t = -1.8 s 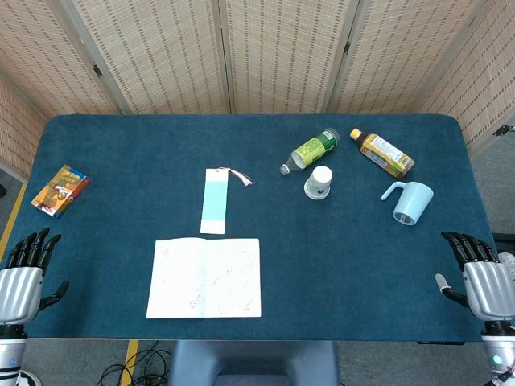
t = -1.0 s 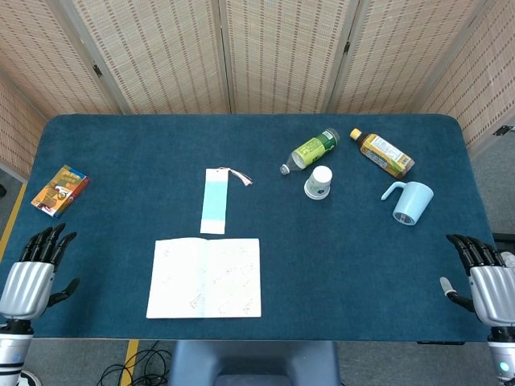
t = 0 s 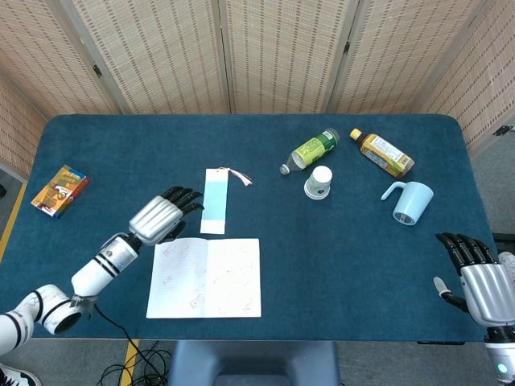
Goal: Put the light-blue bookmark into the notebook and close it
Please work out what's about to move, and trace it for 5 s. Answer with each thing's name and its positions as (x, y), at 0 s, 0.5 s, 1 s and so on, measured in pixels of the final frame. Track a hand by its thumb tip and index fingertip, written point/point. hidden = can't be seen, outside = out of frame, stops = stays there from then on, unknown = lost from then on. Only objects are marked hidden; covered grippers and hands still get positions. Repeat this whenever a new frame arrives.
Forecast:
light-blue bookmark with tassel: (215, 201) (215, 201) (215, 201) (215, 201) (210, 200) (192, 201) (188, 202) (188, 202) (188, 202) (188, 202) (197, 203)
left robot hand: (185, 223)/(204, 207) (205, 215)/(221, 202) (220, 210)/(235, 199) (224, 213)/(238, 199) (217, 209)/(229, 194) (194, 206)/(203, 192) (174, 208)/(186, 191) (173, 209)/(187, 192) (177, 209)/(192, 191) (183, 211)/(196, 193) (203, 217)/(218, 198)
right robot hand: (436, 278)/(436, 234) (439, 279)/(439, 234) (442, 279)/(443, 235) (445, 279)/(447, 235) (446, 278)/(448, 235) (444, 279)/(446, 235) (440, 280)/(442, 235) (440, 280)/(441, 236) (442, 281)/(443, 237) (445, 282)/(447, 238) (449, 283)/(451, 239)

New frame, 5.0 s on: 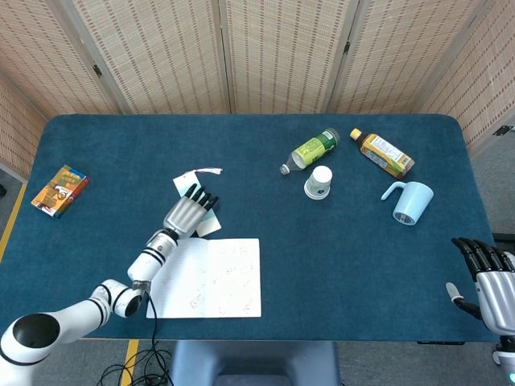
light-blue bookmark with tassel: (197, 203) (209, 206) (209, 206) (209, 206) (209, 206) (209, 206) (209, 206) (209, 206) (205, 207) (197, 210) (189, 214)
left robot hand: (203, 217)/(218, 198) (227, 220)/(244, 201) (204, 208)/(222, 190) (194, 197)/(214, 175) (202, 205)/(219, 186) (210, 212)/(223, 196) (205, 212)/(217, 197) (205, 211)/(219, 195) (206, 211)/(219, 196) (198, 213)/(209, 199) (188, 216)/(200, 202)
right robot hand: (449, 283)/(451, 239) (453, 284)/(459, 240) (453, 284)/(459, 240) (453, 284)/(458, 239) (455, 285)/(460, 240) (457, 286)/(462, 242) (456, 286)/(462, 242) (456, 286)/(463, 242) (457, 286)/(463, 242) (456, 287)/(462, 242) (454, 287)/(459, 242)

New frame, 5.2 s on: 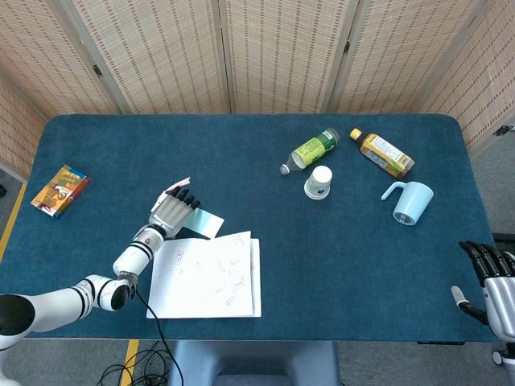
light-blue bookmark with tassel: (188, 215) (188, 215) (188, 215) (189, 214) (187, 209) (185, 224) (206, 267) (228, 288) (234, 281) stops
left robot hand: (188, 217)/(200, 203) (192, 219)/(203, 203) (192, 218)/(203, 204) (192, 217)/(204, 204) (188, 211)/(200, 197) (184, 225)/(199, 215) (207, 269)/(223, 265) (231, 290)/(247, 290) (235, 285)/(252, 285) (233, 286)/(249, 285) (228, 288)/(242, 286)
right robot hand: (453, 287)/(459, 242) (455, 285)/(460, 241) (456, 285)/(461, 241) (456, 285)/(462, 241) (455, 285)/(460, 241) (451, 286)/(456, 241) (451, 288)/(456, 243) (456, 290)/(462, 245) (458, 291)/(465, 246) stops

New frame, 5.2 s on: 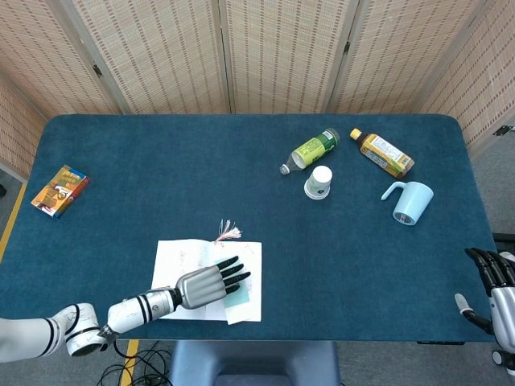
light-blue bookmark with tassel: (233, 281) (233, 281) (233, 281) (233, 281) (233, 281) (231, 281) (228, 280) (227, 279) (227, 279) (227, 279) (219, 277)
left robot hand: (226, 289)/(240, 287) (232, 301)/(248, 298) (238, 306)/(254, 302) (239, 308)/(255, 303) (239, 308)/(255, 302) (239, 305)/(254, 298) (234, 305)/(248, 297) (230, 305)/(244, 298) (231, 306)/(246, 299) (233, 306)/(248, 299) (224, 306)/(238, 298)
right robot hand: (457, 294)/(465, 249) (459, 295)/(468, 250) (463, 296)/(472, 251) (466, 297)/(475, 253) (467, 298)/(477, 254) stops

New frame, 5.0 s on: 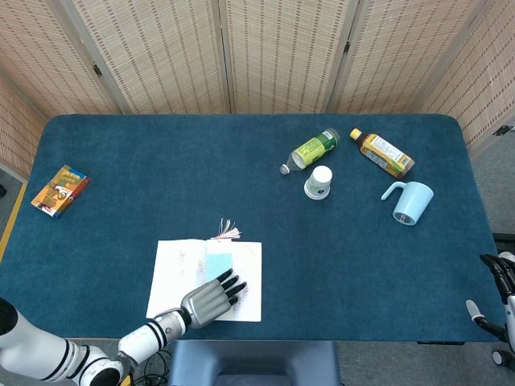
left robot hand: (224, 306)/(238, 298) (219, 306)/(234, 298) (218, 304)/(233, 295) (210, 295)/(225, 285) (208, 295)/(223, 284) (210, 294)/(224, 283) (207, 288)/(222, 275) (171, 284)/(192, 262) (137, 295)/(166, 265) (144, 310)/(172, 284) (158, 315)/(185, 289)
right robot hand: (468, 301)/(480, 256) (468, 302)/(481, 256) (469, 301)/(481, 256) (467, 301)/(479, 255) (467, 301)/(479, 255) (468, 302)/(480, 256) (468, 300)/(480, 255) (465, 297)/(475, 251) (458, 296)/(466, 249) (451, 297)/(458, 250) (450, 297)/(458, 251)

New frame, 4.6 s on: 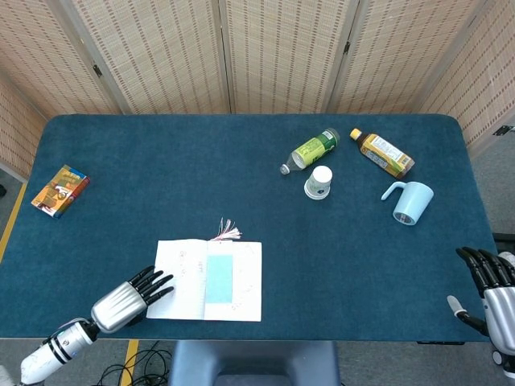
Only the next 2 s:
light-blue bookmark with tassel: (219, 279) (219, 279) (229, 271) (237, 266) (241, 265)
white notebook with yellow spine: (206, 281) (206, 281) (216, 272) (237, 266) (251, 265)
left robot hand: (147, 312)/(174, 288) (160, 315)/(188, 289) (179, 308)/(206, 282) (210, 300)/(239, 279) (229, 287)/(261, 265)
right robot hand: (450, 297)/(456, 250) (451, 298)/(458, 251) (455, 299)/(464, 252) (463, 301)/(474, 253) (467, 301)/(480, 254)

